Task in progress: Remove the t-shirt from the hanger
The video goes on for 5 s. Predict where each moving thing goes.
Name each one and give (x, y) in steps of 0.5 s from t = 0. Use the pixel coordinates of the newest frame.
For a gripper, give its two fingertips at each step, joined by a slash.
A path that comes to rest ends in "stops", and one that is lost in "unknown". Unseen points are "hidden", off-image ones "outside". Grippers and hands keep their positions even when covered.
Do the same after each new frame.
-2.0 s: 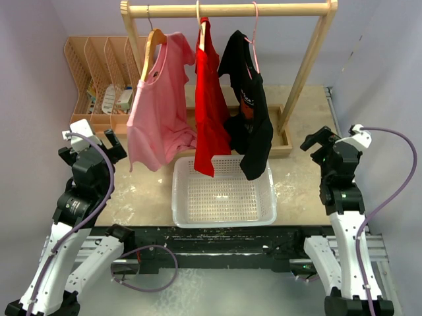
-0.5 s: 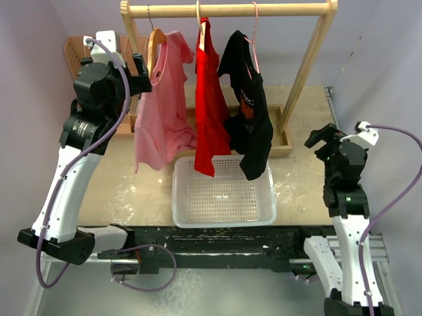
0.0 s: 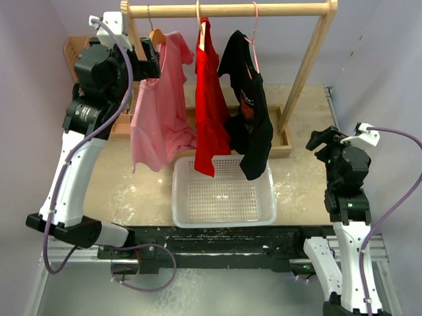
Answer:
pink t-shirt: (163, 107) (163, 107) (162, 107) (160, 108) (157, 111) (160, 110) (164, 105) (159, 107) (146, 128) (137, 148) (141, 153)
wooden hanger with metal hook: (156, 54) (156, 54) (155, 54) (160, 53) (157, 52) (151, 51) (152, 49) (146, 54) (132, 79) (122, 100) (132, 105)
robot's left gripper: (127, 53)/(158, 54) (138, 54)/(167, 56) (153, 58)/(168, 60) (155, 54)/(168, 56) (152, 46)/(155, 46) (148, 44)/(150, 44) (153, 43)/(154, 44) (141, 47)/(142, 47) (128, 73)/(129, 74) (117, 102)/(119, 102) (127, 104)/(129, 104)
robot's right gripper: (314, 131)/(333, 140) (314, 131)/(332, 140) (314, 131)/(332, 140) (312, 131)/(330, 139) (309, 129)/(326, 137) (307, 129)/(324, 136) (308, 127)/(326, 135) (307, 119)/(322, 124) (286, 87)/(302, 86) (192, 72)/(206, 61) (155, 90)/(164, 81)

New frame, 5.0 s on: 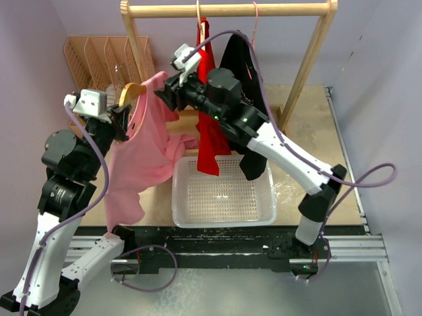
pink t-shirt: (141, 153) (146, 151) (144, 151) (142, 152) (144, 155) (146, 157) (150, 155) (157, 151) (155, 157) stops
wooden hanger with metal hook: (133, 105) (136, 103) (133, 106) (130, 114) (130, 125) (134, 129) (142, 128) (148, 128) (148, 132) (149, 133) (146, 127)
red t-shirt: (211, 107) (211, 107) (212, 107) (212, 106) (212, 106) (213, 105) (213, 101) (213, 95) stops
cream plastic hanger: (202, 45) (203, 45) (205, 45) (205, 45) (205, 45) (205, 45) (208, 45) (210, 46) stops
robot's left gripper: (128, 103)/(129, 103) (136, 99)/(137, 99) (128, 105)/(130, 105) (119, 118)/(121, 119) (123, 136)/(125, 137) (123, 138)/(125, 139) (131, 136)/(132, 137) (140, 137)/(141, 138) (139, 145)/(140, 146) stops
robot's right gripper: (155, 90)/(163, 82) (148, 92)/(156, 84) (153, 92)/(158, 88) (166, 81)/(166, 81) (176, 77)/(176, 77) (180, 82)/(180, 82) (189, 85)/(189, 85) (194, 70)/(194, 70) (193, 87)/(193, 87) (195, 91)/(195, 91) (197, 98)/(197, 98)

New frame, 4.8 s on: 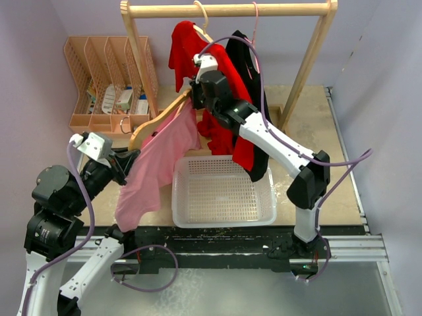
pink t-shirt: (158, 161) (157, 155) (157, 174) (166, 173) (210, 152) (232, 154) (207, 179) (205, 193) (205, 198) stops
wooden hanger with metal hook: (149, 133) (140, 117) (141, 109) (147, 98) (149, 87) (152, 82) (157, 76) (158, 61) (155, 56) (146, 62) (150, 65)
robot's left gripper: (137, 149)/(139, 149) (134, 135)/(135, 136) (128, 119)/(129, 120) (142, 100)/(144, 100) (141, 83)/(142, 83) (143, 77)/(145, 77) (153, 73)/(154, 73) (152, 58)/(153, 58) (152, 43)/(153, 43) (145, 52)/(158, 53) (125, 59)/(155, 58)
robot's right gripper: (194, 93)/(194, 93) (191, 102)/(191, 102) (178, 113)/(178, 113) (159, 142)/(159, 142) (211, 75)/(211, 75) (222, 70)/(222, 70) (193, 118)/(193, 118) (188, 165)/(203, 146) (186, 170)/(202, 149) (188, 169)/(204, 147) (189, 167)/(206, 146)

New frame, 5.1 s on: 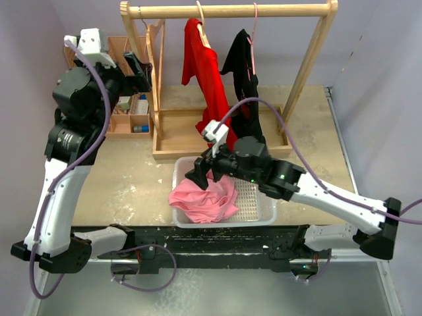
pink t-shirt: (205, 198) (205, 198) (213, 198) stops
wooden hanger with metal hook: (155, 65) (145, 69) (148, 65) (144, 68) (145, 68) (146, 66) (146, 66) (146, 66) (147, 68) (143, 77) (148, 76)
red t-shirt: (209, 95) (212, 101) (210, 99) (210, 101) (209, 100) (204, 95) (200, 94) (200, 95) (196, 93) (193, 93) (191, 94)
cream plastic hanger: (207, 46) (205, 46) (205, 46) (205, 46) (204, 46) (201, 44) (200, 43) (200, 43) (193, 43) (186, 45) (183, 45)
robot's left gripper: (119, 65)/(150, 64) (136, 65)/(164, 69) (156, 50)/(184, 58) (182, 41)/(209, 50) (193, 33)/(215, 38) (198, 34)/(204, 35) (202, 34)/(203, 34) (205, 34)/(205, 34) (195, 35)/(195, 35) (188, 36)/(188, 36) (184, 38)/(184, 39)
robot's right gripper: (186, 174)/(200, 156) (189, 206)/(201, 191) (207, 200)/(207, 200) (199, 211)/(215, 198) (189, 212)/(204, 196) (189, 217)/(203, 201) (188, 219)/(202, 203) (189, 216)/(203, 200) (195, 199)/(213, 184) (198, 194)/(217, 179) (203, 191)/(224, 176)

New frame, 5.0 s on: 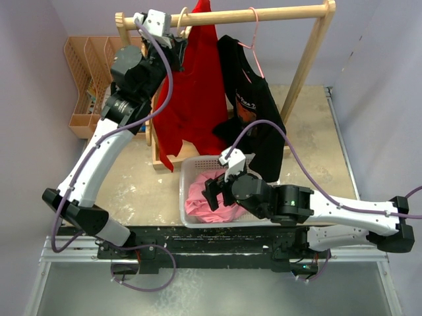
red t-shirt: (191, 93) (186, 100) (180, 124) (173, 137) (169, 143) (171, 144) (182, 145) (181, 148) (180, 146) (183, 134) (178, 141)
cream plastic hanger: (183, 45) (177, 51) (176, 85) (170, 99) (166, 106) (170, 114) (181, 126) (179, 130) (177, 119) (177, 106) (178, 120)
robot's left gripper: (185, 38)/(185, 38) (178, 48)/(179, 48) (184, 83)/(184, 83) (175, 95)/(176, 95) (173, 101)/(173, 102) (174, 111)/(174, 111) (181, 127)/(182, 128) (180, 133)/(180, 133) (179, 117)/(180, 117) (183, 95)/(183, 96) (183, 114)/(184, 114)
robot's right gripper: (203, 191)/(223, 177) (211, 178)/(236, 166) (229, 126)/(250, 122) (196, 100)/(216, 92) (188, 98)/(206, 92) (221, 86)/(221, 86) (244, 82)/(244, 82) (241, 93)/(241, 93) (228, 105)/(228, 105) (208, 112)/(208, 112) (236, 87)/(236, 87)

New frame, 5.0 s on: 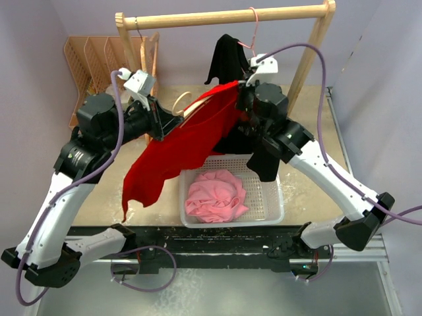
red t-shirt: (178, 142) (183, 148) (180, 149) (180, 150) (181, 152) (189, 175) (189, 176) (189, 176) (189, 176) (193, 173) (224, 165)
cream plastic hanger: (178, 120) (178, 128) (178, 122) (179, 102) (181, 77) (183, 79) (183, 55) (181, 54) (190, 63) (188, 68) (183, 69)
robot's left gripper: (182, 116)/(183, 117) (180, 130)/(180, 130) (173, 127)/(174, 127) (183, 93)/(183, 93) (180, 76)/(181, 76) (184, 69)/(184, 69) (184, 37)/(185, 37) (181, 37)/(182, 37) (166, 46)/(191, 40) (155, 45)/(181, 46) (151, 55)/(175, 63)
robot's right gripper: (240, 84)/(240, 84) (242, 85)/(242, 85) (236, 101)/(236, 101) (214, 112)/(215, 112) (201, 156)/(201, 156) (204, 182)/(204, 182) (201, 185)/(201, 185) (198, 189)/(198, 189) (201, 179)/(201, 179) (213, 136)/(213, 136) (250, 102)/(250, 102)

